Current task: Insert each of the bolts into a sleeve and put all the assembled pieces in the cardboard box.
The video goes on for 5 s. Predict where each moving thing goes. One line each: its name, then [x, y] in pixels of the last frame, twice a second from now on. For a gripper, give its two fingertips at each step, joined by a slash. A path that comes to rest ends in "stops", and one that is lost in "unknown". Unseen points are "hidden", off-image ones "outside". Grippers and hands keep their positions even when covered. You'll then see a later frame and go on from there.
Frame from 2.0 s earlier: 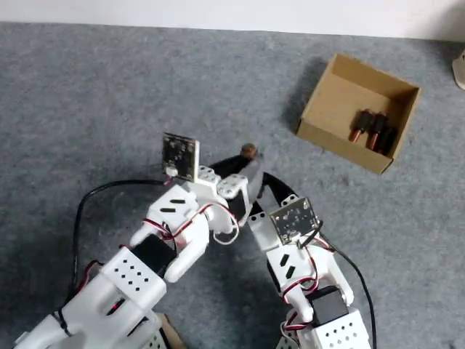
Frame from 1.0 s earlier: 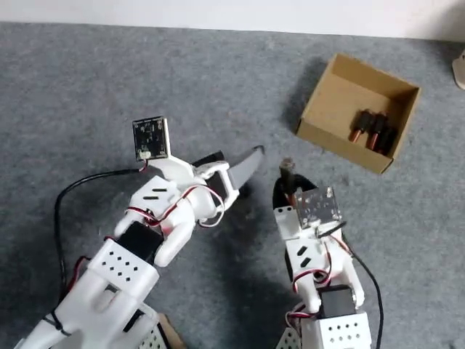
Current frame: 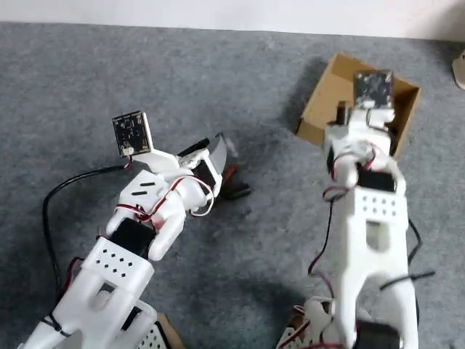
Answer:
copper bolt: [343, 122] [345, 109] hidden hidden hidden hidden hidden hidden hidden hidden hidden
black sleeve: [343, 118] [345, 104] hidden hidden hidden hidden hidden hidden [355, 117] stops
left gripper: [208, 140]/[221, 135] [207, 142]/[220, 137] [207, 142]/[220, 137] [207, 142]/[220, 137] [204, 142]/[218, 136] [201, 141]/[215, 134] [166, 153]/[179, 147] [124, 169]/[134, 164] [110, 195]/[121, 190] stops
right gripper: [335, 124]/[352, 123] [337, 109]/[354, 111] [349, 107]/[364, 111] [350, 113]/[365, 117] [347, 110]/[365, 116] [345, 106]/[367, 112] [324, 109]/[347, 111] [299, 115]/[321, 110] [292, 125]/[314, 116] [275, 149]/[289, 136] [259, 173]/[264, 156]

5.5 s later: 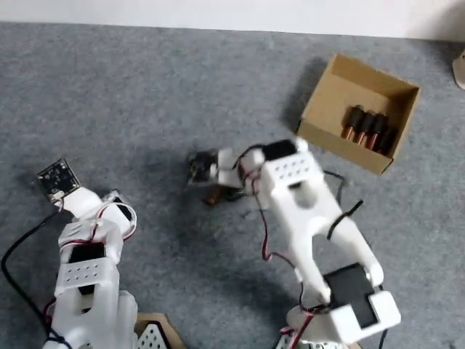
left gripper: [106, 197]/[116, 192] [106, 197]/[116, 192] [106, 197]/[116, 192] [106, 198]/[116, 193] [106, 198]/[116, 193] [106, 198]/[116, 193] [106, 198]/[116, 193] [106, 198]/[116, 193] [110, 197]/[120, 192] [116, 195]/[126, 190] [121, 188]/[132, 184]
right gripper: [242, 196]/[239, 177] [238, 213]/[234, 190] [236, 211]/[231, 187] [238, 215]/[232, 189] [241, 214]/[233, 186] [240, 208]/[232, 181] [239, 206]/[232, 180] [239, 206]/[233, 183] [237, 202]/[235, 183] [240, 192]/[245, 180] [260, 178]/[274, 172]

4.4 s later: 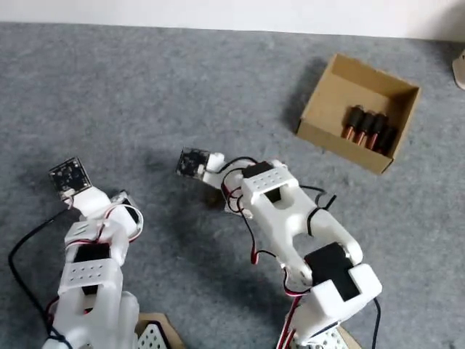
left gripper: [114, 196]/[125, 191] [120, 190]/[131, 185] [131, 190]/[142, 186] [169, 192]/[181, 190] [199, 193]/[212, 195] [209, 194]/[222, 199] [219, 197]/[232, 203] [217, 193]/[231, 201] [211, 189]/[227, 198] [205, 186]/[225, 201] [201, 182]/[220, 197]
right gripper: [235, 196]/[237, 182] [255, 182]/[266, 174] [273, 181]/[288, 176] [289, 180]/[305, 176] [297, 175]/[314, 173] [303, 169]/[320, 168] [309, 167]/[327, 166] stops

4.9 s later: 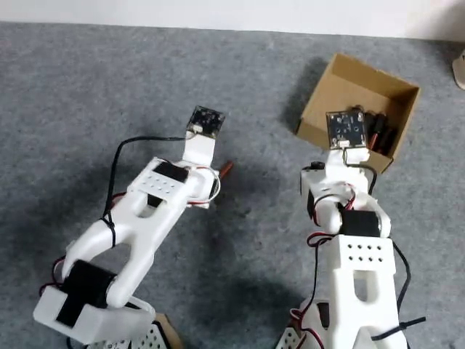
copper bolt: [216, 182] [219, 183] hidden hidden hidden [147, 159] [142, 175] [147, 184] [147, 188] [150, 194] [151, 191]
left gripper: [201, 182]/[219, 197] [206, 183]/[223, 196] [209, 185]/[219, 192] [203, 170]/[214, 172] [178, 161]/[189, 159] [145, 167]/[153, 160] [145, 181]/[149, 172] [153, 188]/[151, 179] [153, 191]/[150, 181] [147, 185]/[159, 181] [149, 183]/[167, 206]

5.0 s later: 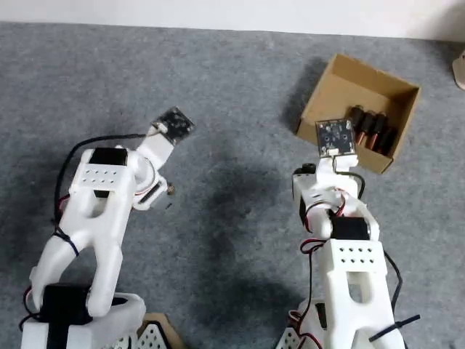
copper bolt: [151, 191] hidden hidden hidden hidden hidden hidden hidden [194, 179] [199, 135] [217, 125]
black sleeve: [309, 174] [309, 174] [309, 174] [309, 174] [309, 174] [309, 174] [304, 175] [281, 186] [258, 203] [257, 196] [259, 191]
left gripper: [149, 183]/[167, 206] [154, 187]/[168, 224] [157, 185]/[172, 225] [155, 182]/[171, 225] [156, 182]/[166, 215] [157, 182]/[161, 203] [158, 177]/[165, 185] [169, 169]/[180, 172] [188, 163]/[200, 163] [188, 122]/[202, 119] [204, 113]/[219, 108]
right gripper: [299, 172]/[317, 169] [299, 172]/[317, 169] [299, 172]/[317, 169] [299, 172]/[317, 169] [299, 172]/[317, 169] [299, 172]/[317, 169] [295, 172]/[312, 170] [272, 181]/[289, 177] [248, 200]/[264, 193] [248, 192]/[263, 186] [249, 186]/[264, 180]

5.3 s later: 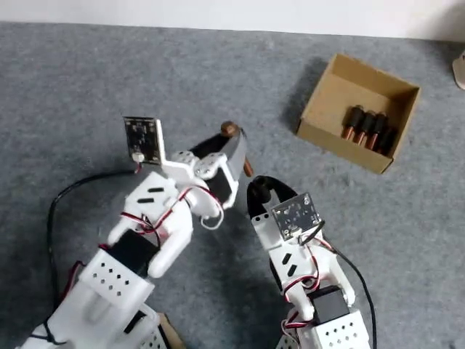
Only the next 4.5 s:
copper bolt: [239, 148] [248, 159] [250, 162] [249, 159] [251, 153] [251, 152] [249, 156] [251, 164] [255, 173] [260, 181]
left gripper: [227, 136]/[242, 132] [236, 146]/[251, 142] [240, 146]/[254, 144] [240, 143]/[255, 140] [241, 137]/[256, 134] [241, 135]/[257, 132] [239, 141]/[255, 138] [241, 149]/[259, 148] [245, 160]/[269, 162] [250, 170]/[279, 175]

